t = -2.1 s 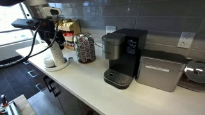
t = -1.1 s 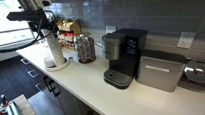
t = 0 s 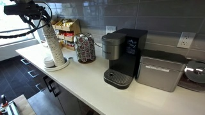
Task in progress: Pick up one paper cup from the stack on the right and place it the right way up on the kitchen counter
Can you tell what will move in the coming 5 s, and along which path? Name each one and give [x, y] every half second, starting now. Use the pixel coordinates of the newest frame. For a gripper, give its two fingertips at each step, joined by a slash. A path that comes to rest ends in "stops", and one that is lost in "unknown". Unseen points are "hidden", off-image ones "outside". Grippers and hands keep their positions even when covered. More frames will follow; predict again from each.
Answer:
patterned paper cup: [46, 25] [46, 25] [46, 25] [46, 25] [47, 25] [47, 25] [48, 25] [48, 25] [47, 24] [47, 24] [46, 19]
gripper: [50, 27]/[36, 28] [50, 23]/[37, 24] [49, 23]/[36, 23] [50, 22]/[37, 22] [50, 21]/[38, 22] [50, 21]/[42, 21] [50, 20]/[41, 21] [50, 20]/[41, 21] [49, 18]/[40, 19] [48, 18]/[39, 19] [47, 16]/[39, 16]

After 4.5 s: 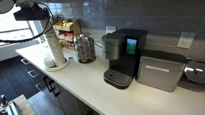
patterned paper cup: [47, 24] [46, 19] [45, 14] [43, 5] [42, 3] [45, 5] [50, 12] [57, 27] [59, 42] [60, 45] [61, 50]
gripper: [48, 18]/[39, 19] [47, 15]/[39, 16] [45, 7]/[36, 8] outside outside outside outside/[44, 3] [59, 19]/[51, 23] [62, 37]/[53, 40] [61, 35]/[53, 39] [63, 43]/[55, 46]

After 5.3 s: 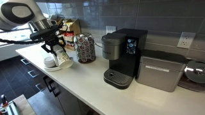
patterned paper cup: [64, 59] [69, 67] [71, 72] [71, 74] [71, 75] stops
gripper: [65, 52]/[58, 56] [69, 60]/[62, 64] [70, 65]/[63, 70] [70, 67]/[64, 71] [71, 68]/[62, 73] [72, 67]/[62, 73] [75, 61]/[64, 66] [74, 65]/[61, 67] [73, 70]/[61, 68] [73, 73]/[61, 69] [73, 74]/[61, 70]

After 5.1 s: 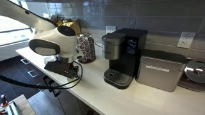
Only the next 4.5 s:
patterned paper cup: [71, 75] [71, 75] [71, 75] [68, 68] [68, 67] [70, 69] [70, 70] stops
gripper: [72, 75]/[61, 71] [70, 76]/[62, 73] [66, 72]/[64, 71] [65, 65]/[63, 65] [64, 65]/[63, 65] [66, 68]/[65, 68] [70, 61]/[62, 63] [64, 48]/[52, 49] [61, 41]/[51, 41] unknown

